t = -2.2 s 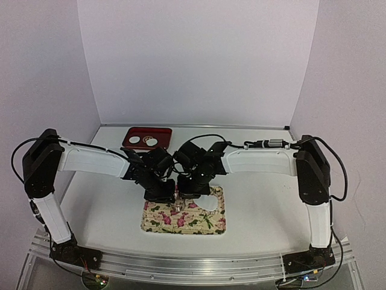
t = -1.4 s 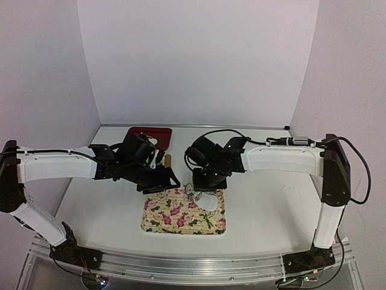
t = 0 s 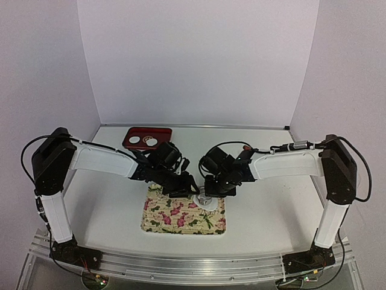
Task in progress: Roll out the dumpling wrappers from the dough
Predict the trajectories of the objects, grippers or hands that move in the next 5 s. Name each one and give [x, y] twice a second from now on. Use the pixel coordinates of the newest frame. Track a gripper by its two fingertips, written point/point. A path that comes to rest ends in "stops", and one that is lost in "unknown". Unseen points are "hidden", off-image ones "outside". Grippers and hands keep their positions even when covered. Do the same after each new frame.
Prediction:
metal ring cutter: [204, 196] [204, 196] [204, 197] [204, 198] [204, 197] [204, 196] [204, 195] [203, 195] [196, 199] [192, 207] [194, 210]
floral tray: [183, 210] [183, 210] [183, 210] [183, 210] [183, 210] [183, 210] [183, 210] [182, 210] [176, 216] [172, 226] [171, 228]
flattened white dough sheet: [206, 202] [206, 202] [205, 202] [205, 201] [205, 200] [204, 198] [204, 196] [203, 196] [197, 201] [192, 209] [195, 213]
round white dumpling wrapper: [205, 201] [205, 201] [204, 201] [204, 201] [204, 200] [204, 198] [204, 196] [203, 196] [196, 201] [192, 209] [194, 213]
left gripper: [200, 193]/[197, 194] [201, 195]/[198, 196] [201, 196]/[198, 197] [202, 197]/[199, 198] [202, 196]/[199, 197] [201, 193]/[198, 195] [202, 192]/[199, 194] [201, 192]/[198, 193] [194, 197]/[191, 199] [190, 207]/[186, 209] [188, 206]/[185, 208]
right gripper: [206, 195]/[210, 196] [206, 197]/[210, 198] [205, 197]/[210, 198] [205, 198]/[209, 199] [205, 197]/[209, 198] [204, 195]/[208, 196] [204, 193]/[209, 194] [203, 193]/[207, 194] [200, 196]/[203, 198] [196, 204]/[201, 206] [202, 207]/[206, 209]

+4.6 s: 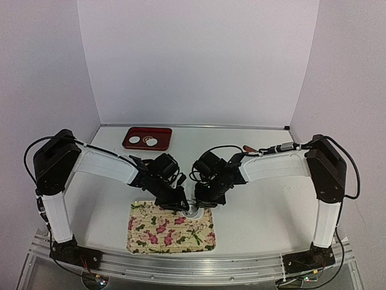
metal ring cutter: [191, 208] [194, 211] [195, 212] [195, 212] [195, 212] [193, 215] [191, 219] stops
flattened white dough sheet: [192, 210] [195, 213] [197, 215] [197, 215] [196, 215] [194, 218] [193, 222] stops
round white dumpling wrapper: [191, 210] [194, 213] [195, 214] [195, 214] [195, 214] [193, 218] [191, 221] stops
left gripper: [189, 208]/[186, 210] [188, 206]/[185, 208] [187, 204]/[184, 206] [188, 204]/[185, 206] [184, 209]/[180, 211] [183, 211]/[180, 213] [183, 213]/[180, 215] [185, 212]/[182, 215] [183, 214]/[180, 216] [175, 209]/[172, 211] [172, 207]/[169, 209]
right gripper: [196, 205]/[200, 207] [203, 208]/[207, 209] [202, 205]/[206, 206] [199, 208]/[203, 210] [197, 209]/[201, 211] [195, 212]/[200, 214] [194, 216]/[198, 218] stops

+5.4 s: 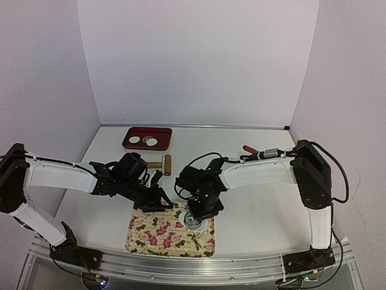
metal ring cutter: [193, 220] [193, 220] [193, 220] [193, 220] [196, 222] [198, 222] [196, 220] [187, 219] [183, 218] stops
round white dumpling wrapper: [193, 222] [193, 222] [193, 222] [193, 222] [196, 223] [198, 223] [195, 221] [187, 220] [183, 220] stops
left gripper: [173, 207]/[170, 208] [179, 209]/[176, 211] [185, 207]/[182, 209] [187, 206]/[184, 207] [188, 205]/[185, 207] [188, 205]/[185, 207] [187, 206]/[184, 208] [185, 206]/[182, 208] [181, 205]/[178, 206] [178, 204]/[175, 206] [173, 205]/[170, 207]
right gripper: [195, 219]/[199, 221] [199, 218]/[203, 219] [202, 221]/[206, 222] [196, 225]/[200, 226] [196, 228]/[201, 230] [196, 226]/[202, 230] [197, 222]/[203, 227] [199, 221]/[203, 226] [193, 219]/[197, 223] [190, 220]/[194, 224] [188, 221]/[191, 225]

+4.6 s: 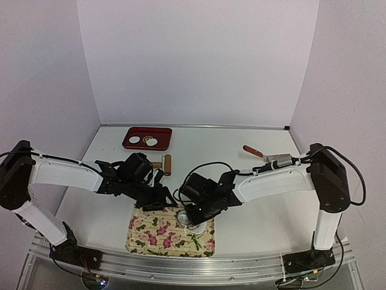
metal ring cutter: [185, 219] [183, 221] [174, 217] [169, 218] [162, 217] [160, 217] [160, 217] [159, 217] [167, 211] [198, 193] [226, 190]
round white dumpling wrapper: [185, 221] [183, 222] [174, 218] [169, 219] [162, 219] [160, 220] stops
left gripper: [177, 205]/[174, 207] [172, 205]/[169, 207] [168, 203]/[165, 205] [161, 212]/[158, 214] [159, 217]/[156, 219] [159, 219]/[156, 221] [159, 220]/[156, 221] [157, 216]/[153, 217] [155, 210]/[152, 211] [151, 197]/[148, 199] [145, 201]/[142, 203]
right gripper: [191, 222]/[194, 225] [187, 221]/[190, 225] [179, 217]/[183, 220] [172, 218]/[176, 221] [166, 220]/[170, 223] [163, 219]/[167, 222] [161, 218]/[165, 221] [160, 218]/[163, 221] [167, 213]/[171, 215] [198, 194]/[202, 196] [226, 188]/[230, 190]

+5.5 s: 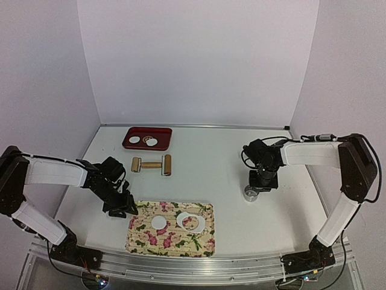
floral tray: [171, 230] [171, 230] [180, 220] [184, 213] [185, 210] stops
flattened white dough sheet: [191, 223] [191, 223] [198, 213] [202, 206] stops
round white dumpling wrapper: [159, 222] [159, 222] [166, 215] [171, 208] [173, 205] stops
metal spatula with wooden handle: [270, 156] [270, 156] [270, 156] [271, 156] [274, 155] [274, 149] [251, 139] [217, 150] [183, 161] [165, 170] [155, 166]
left gripper: [138, 213]/[136, 214] [141, 211]/[138, 213] [144, 206]/[141, 208] [150, 197]/[148, 199] [155, 192]/[152, 193] [149, 183]/[146, 185] [162, 156]/[148, 167] [163, 159]/[156, 172] [164, 162]/[163, 176] [161, 168]/[160, 178] [152, 164]/[147, 168]
right gripper: [250, 188]/[255, 190] [250, 185]/[259, 185] [233, 157]/[253, 153] [238, 154]/[249, 150] [242, 151]/[250, 148] [253, 136]/[262, 134] [250, 123]/[256, 125] [216, 138]/[223, 142] [182, 153]/[190, 160] [169, 168]/[172, 176] [163, 167]/[168, 180]

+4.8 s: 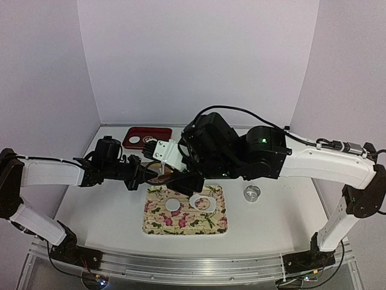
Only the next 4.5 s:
metal spatula with wooden handle: [160, 174] [148, 155] [143, 149] [140, 147] [139, 145] [138, 145] [139, 145] [146, 150] [148, 152] [149, 153]
left gripper: [158, 173]/[154, 178] [143, 151]/[139, 155] [132, 142]/[128, 146] [128, 137]/[124, 141] [126, 135]/[122, 139] [124, 134]/[121, 138] [127, 136]/[123, 140] [131, 142]/[128, 146] [132, 147]/[128, 149] [132, 149]/[128, 151]
right gripper: [168, 176]/[168, 185] [157, 156]/[169, 175] [168, 141]/[183, 159] [168, 141]/[180, 156] [163, 146]/[172, 159] [163, 146]/[171, 158] [165, 149]/[170, 156] [170, 153]/[176, 161] [172, 155]/[178, 163] [171, 152]/[178, 163]

